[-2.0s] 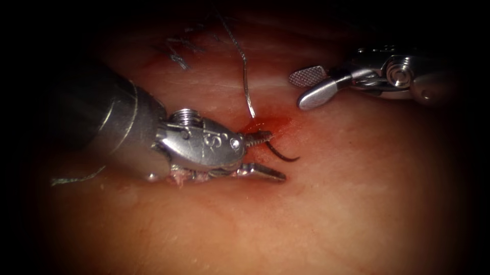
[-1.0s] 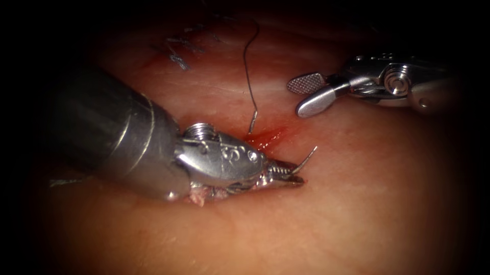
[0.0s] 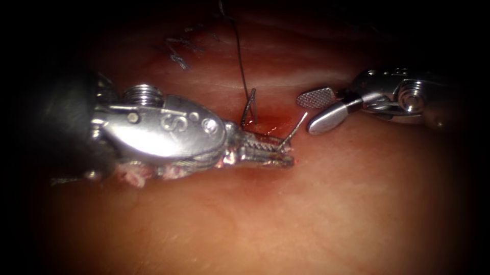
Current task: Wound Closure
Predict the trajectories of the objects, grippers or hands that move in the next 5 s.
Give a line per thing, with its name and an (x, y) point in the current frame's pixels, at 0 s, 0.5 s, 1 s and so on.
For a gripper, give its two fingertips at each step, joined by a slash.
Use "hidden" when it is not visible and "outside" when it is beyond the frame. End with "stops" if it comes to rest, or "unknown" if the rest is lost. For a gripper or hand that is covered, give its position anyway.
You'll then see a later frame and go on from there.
curved suture needle: (271, 144) (256, 55) (241, 35) (236, 17) (259, 3) hidden (216, 37) (216, 46) (219, 57) (228, 73) (239, 96)
grey suture thread: (243, 76) (264, 86) (263, 80) (261, 76) (261, 72) (265, 67) (264, 82) (266, 81) (269, 79) (273, 78) (274, 75)
left gripper: (292, 147)/(293, 162) (276, 47)/(274, 60) (270, 20)/(268, 30) (266, 4)/(265, 11) outside outside (253, 5)/(253, 18) (241, 23)/(245, 38) (229, 32)/(234, 68) (217, 29)/(216, 114) (222, 58)/(207, 162)
right gripper: (297, 101)/(309, 130) (296, 99)/(307, 127) (296, 104)/(307, 133) (291, 111)/(304, 141) (276, 119)/(289, 153) (272, 118)/(286, 154) (255, 99)/(256, 120) (248, 94)/(249, 113) (249, 92)/(249, 108) (262, 93)/(262, 106) (272, 93)/(274, 106)

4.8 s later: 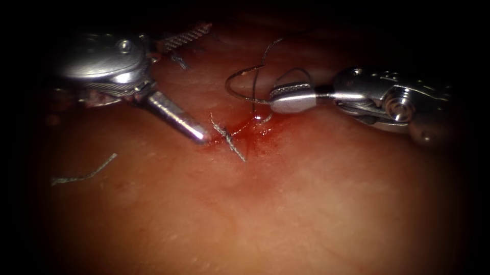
curved suture needle: (233, 82) (247, 116) (247, 150) (241, 152) (238, 155) (238, 156) (236, 155) (236, 149) (239, 143) (251, 119) (252, 110)
grey suture thread: (276, 76) (272, 74) (264, 78) (261, 78) (260, 76) (262, 83) (265, 92) (271, 91) (280, 81) (282, 77) (281, 75)
left gripper: (210, 28)/(205, 141) (240, 105)/(210, 193) (273, 153)/(257, 184) (274, 153)/(248, 205) (267, 157)/(247, 199) (257, 167)/(248, 187) (251, 173)/(245, 189) (249, 174)/(243, 190) (251, 174)/(245, 191) (265, 152)/(263, 170) (267, 142)/(267, 161)
right gripper: (269, 94)/(270, 105) (276, 92)/(279, 106) (266, 115)/(273, 131) (263, 117)/(270, 133) (264, 114)/(271, 130) (269, 103)/(280, 135) (273, 91)/(291, 143) (278, 99)/(290, 149) (274, 100)/(277, 139) (268, 117)/(272, 146) (266, 112)/(269, 134)

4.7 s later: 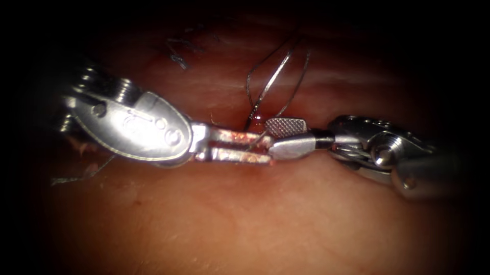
curved suture needle: (256, 108) (249, 112) (242, 115) (242, 116) (243, 116) (238, 116) (250, 119) (267, 108) (269, 80) (262, 73) (259, 82)
grey suture thread: (282, 76) (281, 73) (280, 70) (280, 70) (280, 70) (277, 69) (277, 69) (273, 76) (273, 77) (271, 78) (268, 80)
left gripper: (272, 141)/(272, 160) (264, 144)/(264, 162) (256, 147)/(256, 164) (257, 149)/(256, 167) (258, 150)/(256, 167) (253, 151)/(252, 168) (242, 92)/(240, 215) (258, 131)/(254, 194) (271, 164)/(267, 199) (271, 180)/(268, 213) (265, 174)/(262, 201)
right gripper: (266, 126)/(270, 151) (266, 103)/(268, 123) (266, 79)/(265, 95) (252, 77)/(246, 90) (241, 86)/(236, 96) (228, 91)/(226, 97) (238, 100)/(237, 105) (256, 74)/(257, 82) (261, 43)/(262, 51) (256, 33)/(255, 43) (252, 37)/(251, 48)

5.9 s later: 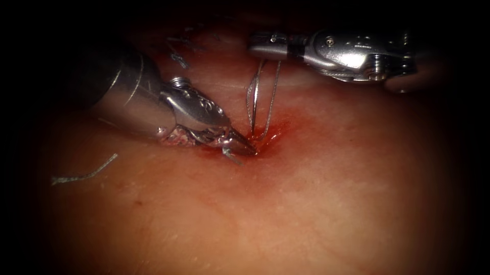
curved suture needle: (256, 93) (255, 99) (254, 105) (253, 111) (249, 111) (249, 109) (249, 107) (245, 110) (242, 112) stops
grey suture thread: (265, 82) (265, 82) (265, 82) (264, 82) (256, 80) (257, 79) (258, 78) (252, 78) (245, 77) stops
left gripper: (256, 149)/(253, 154) (248, 148)/(246, 153) (241, 147)/(239, 152) (239, 152)/(237, 157) (268, 178)/(265, 185) (258, 180)/(255, 185) (254, 181)/(251, 186) (251, 182)/(248, 187) (249, 182)/(246, 187) stops
right gripper: (250, 40)/(249, 52) (247, 47)/(246, 59) (244, 54)/(243, 66) (240, 61)/(239, 73) (234, 65)/(233, 79) (233, 63)/(232, 78) (232, 61)/(232, 76) (226, 66)/(227, 80) (221, 70)/(222, 84) (218, 70)/(221, 82) (214, 68)/(218, 82)

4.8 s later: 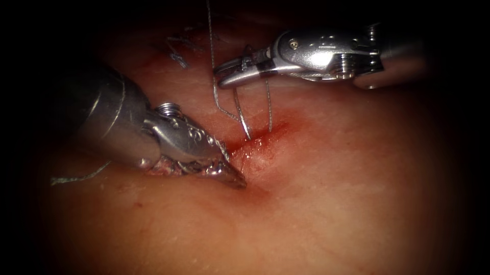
curved suture needle: (240, 113) (239, 109) (237, 107) (237, 105) (237, 106) (237, 108) (239, 112) (244, 126) (250, 142) (253, 152) (251, 147)
right gripper: (214, 72)/(218, 85) (214, 66)/(218, 79) (212, 65)/(216, 77) (210, 66)/(214, 75) (209, 68)/(213, 76) (209, 71)/(213, 80) (211, 78)/(215, 87) (215, 97)/(219, 105) (221, 120)/(225, 128) (235, 137)/(243, 153) (248, 131)/(259, 162)

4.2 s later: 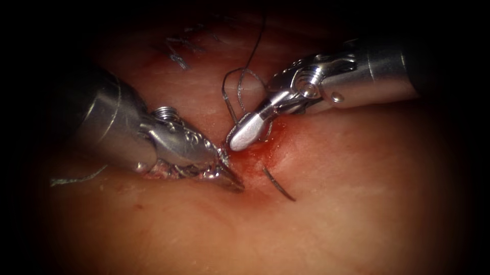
curved suture needle: (254, 154) (252, 150) (251, 145) (249, 141) (249, 141) (251, 139) (254, 137) (258, 137) (267, 144) (275, 160) (283, 176)
grey suture thread: (246, 80) (248, 80) (249, 81) (251, 81) (251, 81) (252, 80) (253, 79) (255, 78) (257, 81) (260, 88) (262, 95)
left gripper: (244, 186)/(241, 191) (242, 186)/(239, 191) (241, 186)/(238, 191) (239, 186)/(236, 191) (238, 186)/(235, 191) (245, 157)/(252, 184) (260, 136)/(274, 176) (280, 135)/(289, 162) (289, 141)/(291, 153) (290, 163)/(290, 173) (290, 185)/(289, 194)
right gripper: (227, 141)/(233, 148) (240, 135)/(249, 157) (253, 129)/(266, 166) (266, 123)/(283, 174) (252, 137)/(270, 189) (267, 133)/(284, 185) (290, 125)/(306, 175) (304, 123)/(317, 172) (298, 127)/(310, 177) stops

